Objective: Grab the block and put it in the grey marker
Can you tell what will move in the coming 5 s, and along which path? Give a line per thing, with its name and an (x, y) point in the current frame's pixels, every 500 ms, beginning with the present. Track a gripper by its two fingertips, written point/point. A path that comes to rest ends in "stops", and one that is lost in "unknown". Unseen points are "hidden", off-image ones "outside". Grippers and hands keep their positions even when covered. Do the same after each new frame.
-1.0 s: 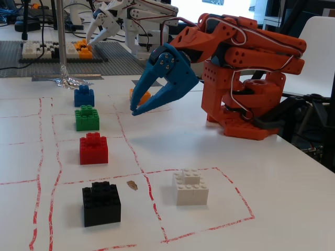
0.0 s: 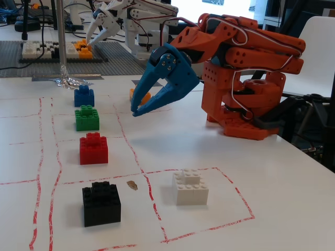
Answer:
white block: (190, 188) (190, 188) (190, 188) (190, 188) (190, 188) (190, 188) (190, 188) (191, 182) (195, 169) (176, 101) (165, 70)
blue gripper: (132, 111)/(134, 116) (134, 110)/(136, 115) (161, 101)/(162, 101) (187, 120)/(188, 117) (192, 146)/(189, 133) (193, 168)/(189, 149) (193, 190)/(191, 170) (194, 198)/(192, 178) (195, 183)/(194, 166) (171, 109)/(184, 94) (156, 75)/(175, 66)

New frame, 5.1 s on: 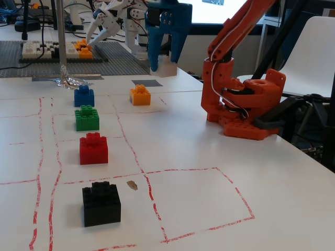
white block: (164, 66) (158, 69) (151, 72) (145, 75) stops
blue gripper: (154, 71)/(173, 64) (148, 73)/(167, 68) (142, 75)/(160, 71) (136, 77)/(153, 75) (135, 72)/(160, 73) (146, 58)/(168, 62) (160, 60)/(163, 62) (145, 87)/(148, 90) (134, 107)/(136, 111) (131, 115)/(133, 119) (131, 112)/(133, 117)

